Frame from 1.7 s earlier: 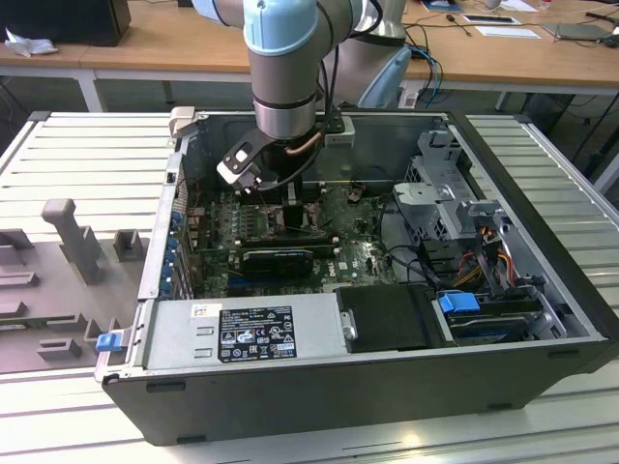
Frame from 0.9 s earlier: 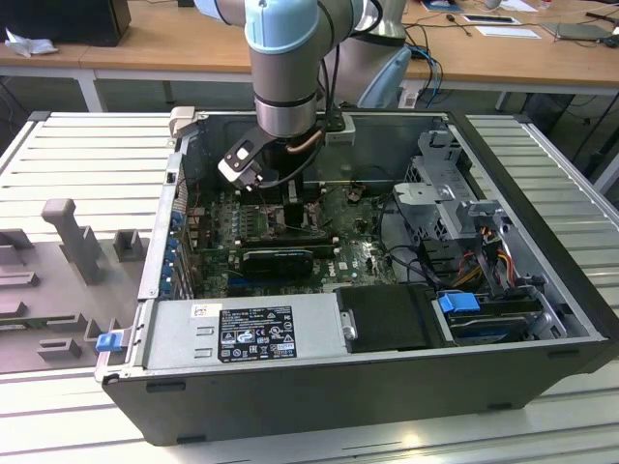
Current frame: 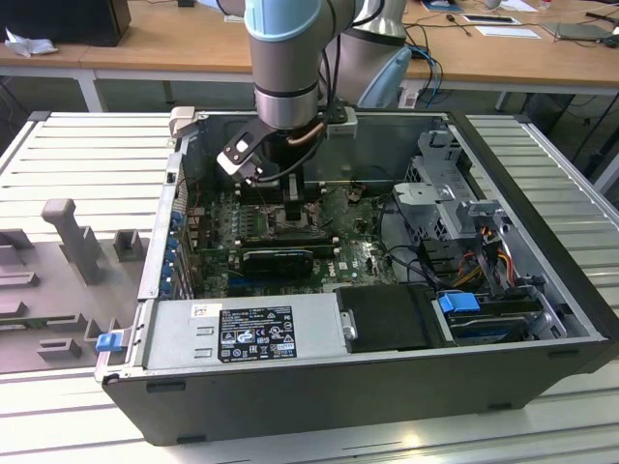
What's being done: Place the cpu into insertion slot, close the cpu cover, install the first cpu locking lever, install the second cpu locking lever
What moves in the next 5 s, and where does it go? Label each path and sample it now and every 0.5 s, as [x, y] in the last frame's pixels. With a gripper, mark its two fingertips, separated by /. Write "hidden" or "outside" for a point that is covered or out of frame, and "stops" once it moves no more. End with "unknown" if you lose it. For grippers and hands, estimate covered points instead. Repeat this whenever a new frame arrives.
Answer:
gripper: [294, 222]/[293, 212] [293, 217]/[293, 217] [294, 213]/[294, 213] [296, 213]/[296, 212] [296, 212]/[296, 212] [296, 211]/[296, 211] stops

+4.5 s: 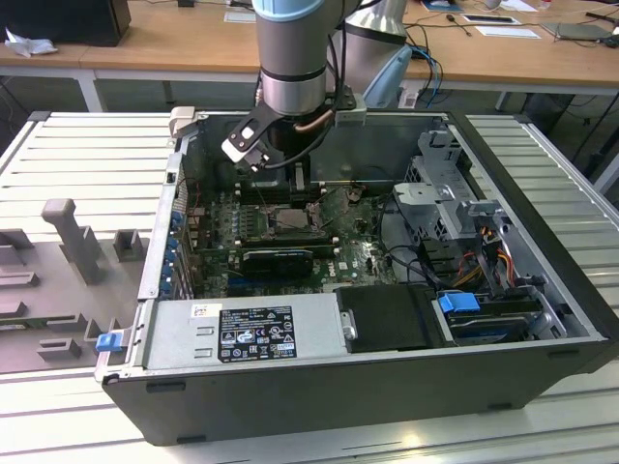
gripper: [299, 208]/[299, 208] [299, 208]/[299, 207] [299, 207]/[299, 207] [299, 206]/[299, 205] [299, 204]/[299, 204] [299, 201]/[299, 201] [300, 200]/[300, 200] [300, 197]/[300, 196] stops

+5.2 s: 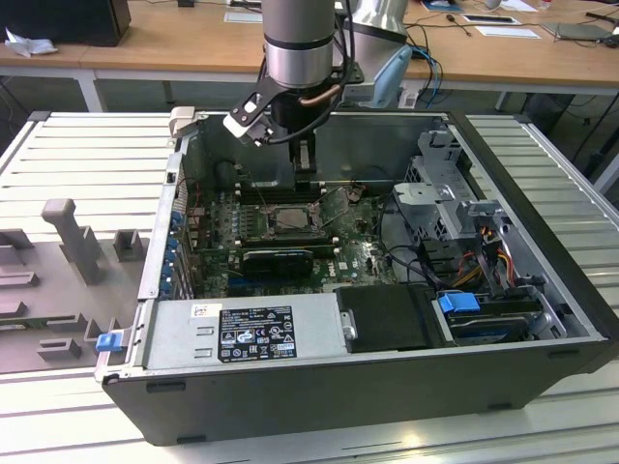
gripper: [303, 192]/[303, 192] [303, 191]/[303, 190] [304, 189]/[303, 189] [308, 187]/[308, 186] [315, 187]/[315, 186] [322, 187]/[321, 186] [328, 186]/[328, 186] [331, 186]/[331, 186] [334, 187]/[334, 186] [340, 187]/[340, 187] [344, 188]/[344, 188]

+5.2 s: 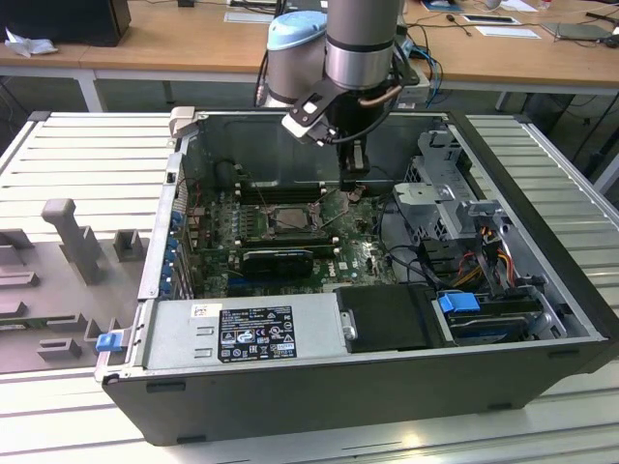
gripper: [346, 191]/[346, 191] [351, 194]/[351, 193] [356, 194]/[356, 193] [360, 194]/[360, 193] [366, 194]/[366, 194] [368, 196]/[368, 195] [367, 198]/[367, 198] [365, 200]/[365, 200] [358, 201]/[358, 201] [352, 201]/[351, 201] [343, 201]/[343, 201]

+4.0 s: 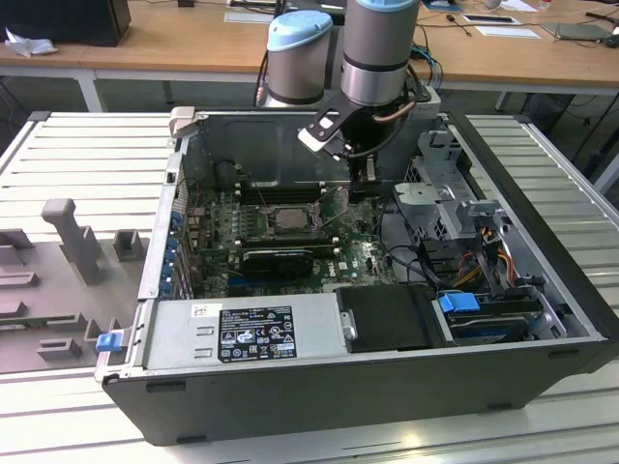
metal CPU socket cover: [332, 206] [328, 205] [324, 203] [320, 202] [317, 201] [316, 201] [315, 200] [314, 200] [312, 200] [300, 212] [292, 218]
gripper: [358, 201]/[358, 201] [352, 201]/[351, 201] [343, 201]/[343, 201] [335, 201]/[335, 201] [331, 201]/[331, 201] [329, 201]/[329, 201] [328, 201]/[328, 201] [327, 201]/[327, 201] [325, 201]/[325, 201] [322, 201]/[322, 201] [315, 203]/[315, 203]

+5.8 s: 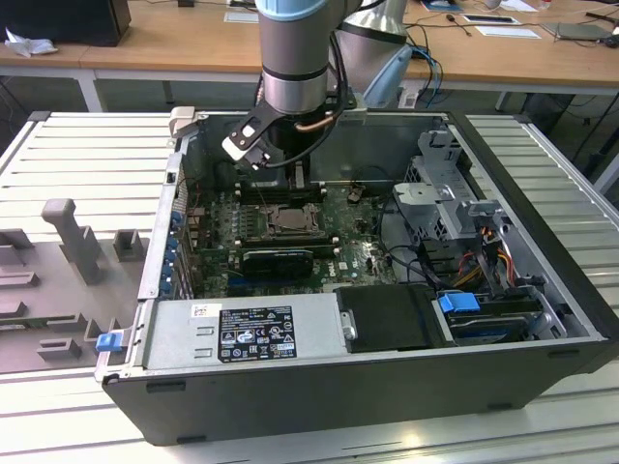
gripper: [297, 206]/[297, 206] [293, 206]/[293, 206] [293, 202]/[293, 202] [293, 199]/[293, 199] [294, 192]/[294, 192] [294, 188]/[294, 188] stops

